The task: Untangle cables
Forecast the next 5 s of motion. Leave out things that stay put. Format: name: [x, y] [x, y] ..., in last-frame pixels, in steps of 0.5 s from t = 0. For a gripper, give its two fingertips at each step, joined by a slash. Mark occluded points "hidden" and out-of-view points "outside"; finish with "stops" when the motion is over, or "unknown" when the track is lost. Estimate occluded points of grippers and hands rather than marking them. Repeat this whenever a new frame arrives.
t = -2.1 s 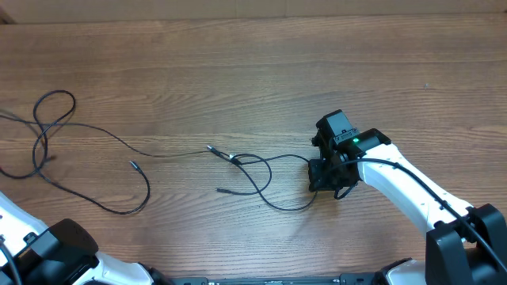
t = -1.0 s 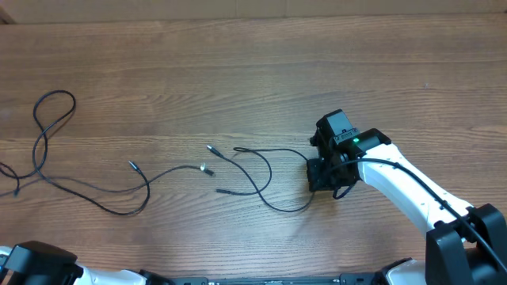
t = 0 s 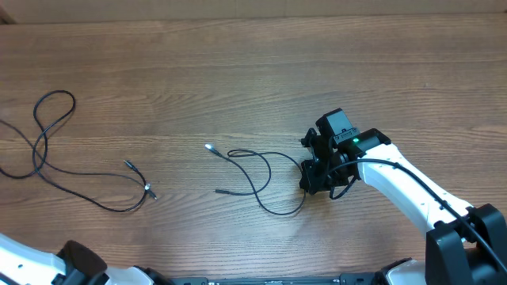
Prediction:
short black cable: [258, 177] [258, 177] [258, 177] [256, 175] [245, 167] [244, 156] [245, 154] [248, 155] [249, 154] [181, 92] [102, 100]
black cable with white tag: [70, 165] [67, 162] [65, 159] stops
robot's left gripper: outside outside outside/[17, 58] [32, 80]/[72, 51] [147, 74]/[189, 64] [203, 110]/[239, 101] [230, 123]/[253, 105] [255, 116]/[264, 109] [246, 109]/[246, 109] [155, 34]/[155, 34] [19, 29]/[20, 28]
robot's right gripper: [304, 186]/[304, 186] [304, 186]/[304, 186] [304, 186]/[304, 186] [301, 183]/[301, 183] [262, 154]/[262, 154] [253, 132]/[253, 132] [257, 125]/[257, 125] [255, 130]/[255, 130] [256, 142]/[261, 143] [286, 163]/[307, 168] [290, 162]/[312, 166]

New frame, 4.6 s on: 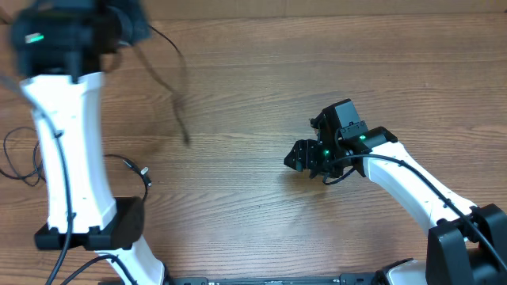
short black cable: [168, 79] [85, 105] [50, 114] [51, 118] [90, 129] stops
robot's left gripper: [120, 21]/[121, 21] [11, 35]/[12, 34] outside outside outside [77, 54]/[122, 31] [143, 83]/[190, 75] [148, 147]/[193, 142] [127, 166]/[174, 157] [100, 199]/[150, 184] [99, 203]/[150, 189]
robot's right gripper: [288, 163]/[310, 167] [290, 162]/[312, 166] [291, 162]/[313, 166] [291, 162]/[313, 166] [291, 162]/[313, 166] [280, 152]/[306, 156] [337, 128]/[372, 142] [351, 145]/[387, 159] [356, 160]/[394, 171] [368, 163]/[408, 172] [368, 163]/[408, 172]

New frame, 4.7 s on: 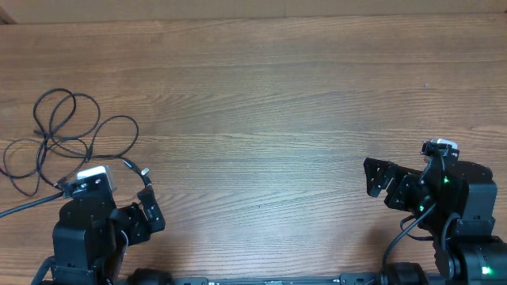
robot's left gripper: [99, 203]/[151, 189] [99, 203]/[150, 189] [99, 204]/[150, 189] [99, 204]/[150, 189] [100, 204]/[151, 189] [100, 204]/[151, 190] [100, 204]/[151, 189] [100, 204]/[151, 189] [103, 201]/[153, 187] [131, 171]/[172, 162] [142, 157]/[186, 161]
robot's right gripper: [368, 163]/[408, 172] [368, 163]/[408, 172] [381, 154]/[426, 158] [387, 160]/[435, 158] [378, 153]/[423, 148] [367, 157]/[408, 154] [364, 159]/[404, 158] stops

